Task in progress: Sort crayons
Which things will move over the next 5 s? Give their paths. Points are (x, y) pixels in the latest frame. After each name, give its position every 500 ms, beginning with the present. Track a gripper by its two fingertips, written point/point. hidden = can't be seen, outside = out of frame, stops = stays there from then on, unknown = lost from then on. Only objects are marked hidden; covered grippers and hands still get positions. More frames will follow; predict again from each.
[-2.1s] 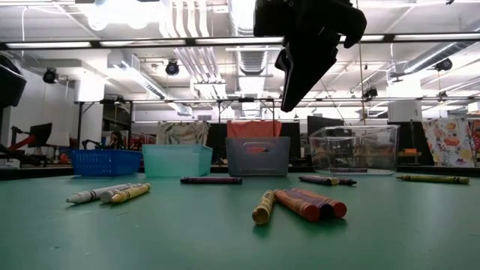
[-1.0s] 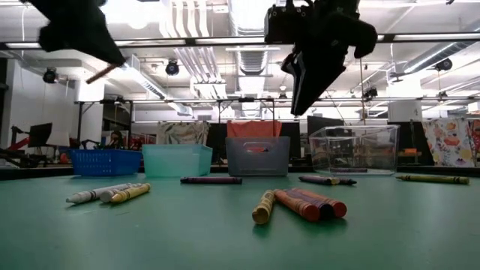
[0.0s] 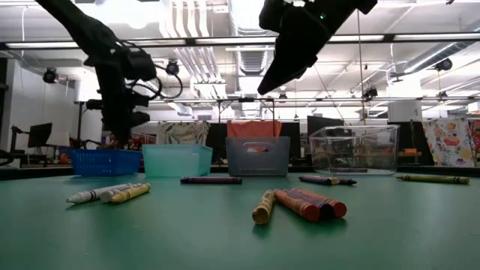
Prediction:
yellow-green crayon: (433, 179) (433, 179) (433, 179) (433, 179) (433, 179) (433, 179) (433, 179) (412, 167) (377, 148) (342, 128) (253, 90)
robot's left gripper: (123, 143)/(123, 143) (119, 157)/(121, 158) (125, 141)/(128, 142) (155, 94)/(157, 93) (176, 58)/(177, 55) (177, 57)/(178, 54) (178, 59)/(179, 57) (179, 62)/(180, 59) (179, 61)/(181, 58) (180, 58)/(182, 55) (181, 55)/(183, 52)
robot's right gripper: (260, 92)/(260, 93) (260, 93)/(260, 94) (260, 93)/(261, 94) (261, 93)/(263, 96) (285, 100)/(288, 105) (400, 137)/(401, 136) (419, 159)/(423, 155) (423, 183)/(427, 179) (422, 184)/(422, 183) (350, 137)/(350, 137) (235, 75)/(235, 75)

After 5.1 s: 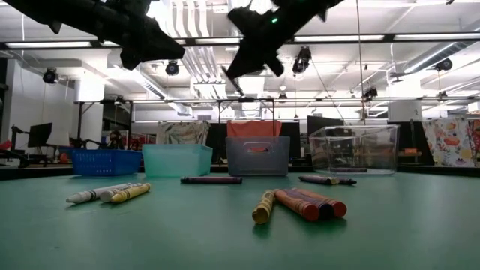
yellow-green crayon: (233, 81) (238, 111) (250, 138) (255, 147) (255, 148) hidden hidden hidden hidden hidden hidden
robot's left gripper: (181, 55)/(183, 52) (181, 53)/(182, 51) (181, 54)/(182, 51) (181, 54)/(182, 52) (181, 54)/(182, 52) (181, 54)/(182, 52) (181, 54)/(182, 52) (178, 45)/(178, 40) (167, 53)/(166, 46) (43, 127)/(44, 119) (78, 105)/(74, 99)
robot's right gripper: (228, 77)/(228, 77) (234, 108)/(234, 108) (252, 139)/(253, 139) (255, 148)/(255, 148) (256, 148)/(256, 148) (255, 148)/(255, 148) (249, 136)/(253, 135) (231, 83)/(234, 86) (245, 72)/(245, 75) (277, 81)/(275, 85) (322, 124)/(319, 125)

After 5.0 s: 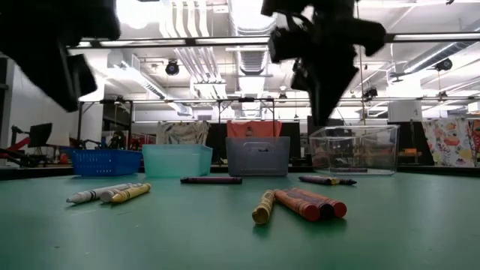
purple crayon: (211, 180) (211, 180) (211, 180) (211, 180) (211, 180) (211, 180) (211, 180) (211, 180) (211, 181) (211, 181) (210, 147)
robot's left gripper: (78, 105)/(74, 99) (173, 112)/(170, 112) (216, 106)/(215, 106) (222, 154)/(221, 156) (218, 164)/(217, 167) (215, 169)/(214, 172) (212, 172)/(210, 178) (211, 175)/(209, 179) (209, 178)/(208, 180) (211, 189)/(210, 189) (220, 148)/(220, 148)
robot's right gripper: (322, 124)/(319, 125) (334, 116)/(331, 118) (291, 51)/(289, 56) (271, 47)/(269, 52) (268, 60)/(266, 65) (267, 63)/(266, 68) (266, 66)/(265, 70) (265, 66)/(265, 70) (265, 66)/(265, 70) (265, 66)/(265, 70) (261, 58)/(260, 62)

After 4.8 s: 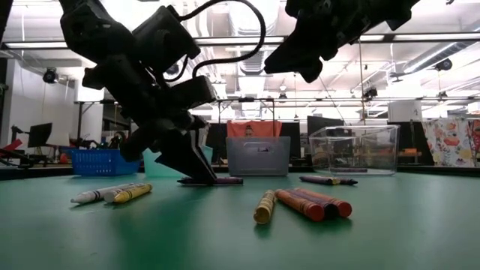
purple crayon: (211, 181) (210, 97) (203, 31) (230, 15) (245, 17) (249, 19) (273, 54) (325, 106) (343, 146) (350, 170) (350, 170)
robot's left gripper: (212, 177)/(212, 178) (218, 91)/(218, 91) (202, 15)/(202, 15) (232, 10)/(232, 10) (249, 12)/(249, 12) (246, 14)/(247, 9) (202, 14)/(204, 4) (182, 20)/(183, 12) (182, 23)/(184, 15) (182, 24)/(184, 16) (184, 33)/(186, 25)
robot's right gripper: (265, 65)/(265, 70) (258, 51)/(258, 55) (254, 21)/(255, 25) outside/(249, 7) outside/(249, 6) (248, 1)/(249, 2) (267, 38)/(267, 38) (316, 101)/(316, 101) (342, 143)/(343, 143) (338, 157)/(342, 157) (332, 141)/(339, 141)

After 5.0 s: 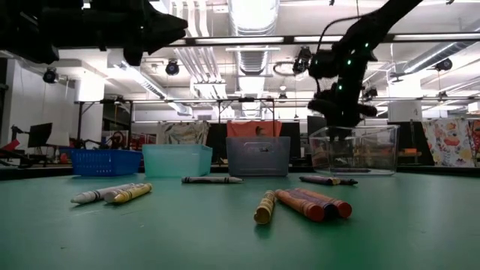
dark gray crayon: hidden hidden hidden hidden hidden hidden hidden hidden (442, 124) (318, 39) (248, 11)
robot's left gripper: (184, 33)/(186, 25) (184, 79)/(186, 74) (188, 70)/(190, 64) (188, 70)/(191, 64) (199, 48)/(202, 42) (202, 42)/(205, 38) (202, 42)/(205, 38) (202, 43)/(204, 38) (207, 25)/(208, 18) outside (230, 5)/outside
robot's right gripper: (332, 141)/(339, 141) (316, 99)/(322, 102) (310, 93)/(315, 99) (441, 128)/(433, 130) outside outside outside outside (441, 124)/(441, 124) (290, 7)/(290, 7) outside

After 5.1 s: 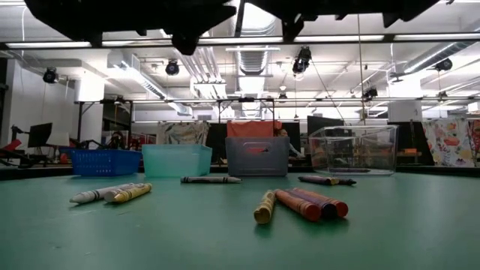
dark gray crayon: (241, 13) (240, 12) (239, 15) (223, 45) (187, 108) (168, 141) hidden hidden hidden hidden hidden
robot's left gripper: (233, 9)/outside (249, 21)/(249, 12) (249, 17)/(249, 17) (225, 59)/(225, 59) (181, 120)/(181, 120) (168, 154)/(168, 154) (169, 156)/(169, 157) (170, 152)/(172, 153) (193, 109)/(194, 109) (194, 61)/(195, 59) (189, 56)/(190, 54)
robot's right gripper: outside outside outside/(241, 2) outside/(262, 9) (262, 5)/(264, 13) (264, 14)/(265, 20) (264, 14)/(265, 20) (265, 19)/(266, 25) (272, 37)/(273, 43) (307, 73)/(309, 80) (400, 112)/(402, 119)

